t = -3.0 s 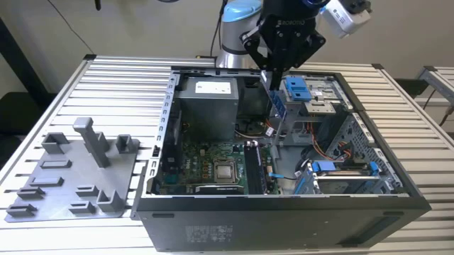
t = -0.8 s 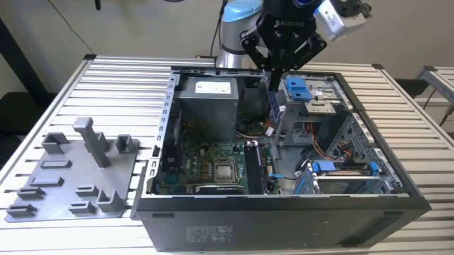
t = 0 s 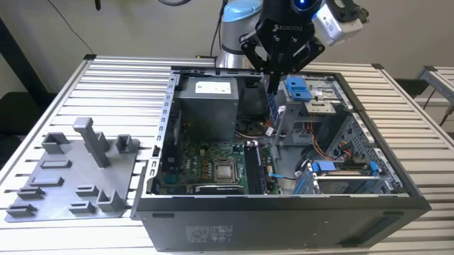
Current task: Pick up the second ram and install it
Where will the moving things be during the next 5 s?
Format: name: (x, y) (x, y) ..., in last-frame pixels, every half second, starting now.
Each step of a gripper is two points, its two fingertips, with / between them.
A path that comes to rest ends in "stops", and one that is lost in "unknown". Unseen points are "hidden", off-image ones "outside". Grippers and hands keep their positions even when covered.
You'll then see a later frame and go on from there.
blue RAM stick: (272, 98) (271, 100) (271, 102) (270, 105) (270, 106) (269, 107) (269, 108) (268, 110) (268, 112) (267, 115) (267, 117)
gripper: (271, 90)/(269, 90) (270, 92)/(269, 92) (270, 94)/(268, 94) (270, 96)/(268, 96) (269, 97)/(268, 97) (269, 97)/(268, 97) (269, 98)/(267, 98) (269, 100)/(267, 100) (268, 103)/(266, 103) (267, 105)/(266, 105) (266, 108)/(265, 108)

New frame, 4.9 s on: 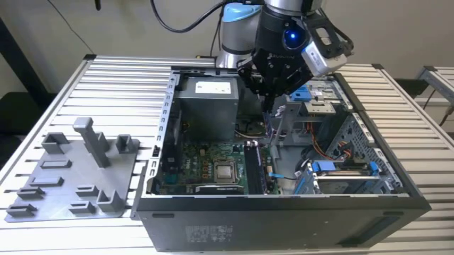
blue RAM stick: (267, 117) (266, 120) (265, 122) (265, 124) (264, 125) (263, 128) (262, 131) (260, 133) (259, 136) (258, 139) (257, 142)
gripper: (267, 108)/(265, 108) (266, 111)/(264, 111) (265, 113)/(264, 113) (265, 114)/(264, 114) (265, 116)/(263, 116) (264, 118)/(263, 118) (263, 122)/(261, 122) (261, 125)/(259, 125) (260, 128)/(258, 128) (259, 131)/(257, 131) (258, 134)/(256, 134)

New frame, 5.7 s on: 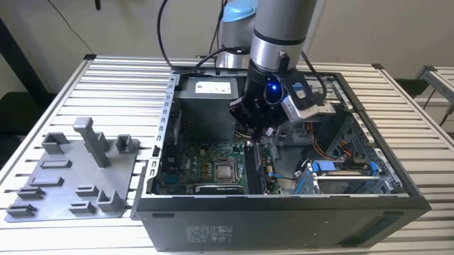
blue RAM stick: (256, 146) (256, 148) (255, 151) (255, 153) (255, 155) stops
gripper: (257, 137)/(255, 137) (256, 139)/(254, 139) (255, 142)/(254, 142) (255, 145)/(254, 145) (255, 147)/(254, 147) (255, 147)/(254, 147) (255, 147)/(254, 147) (255, 148)/(254, 148) stops

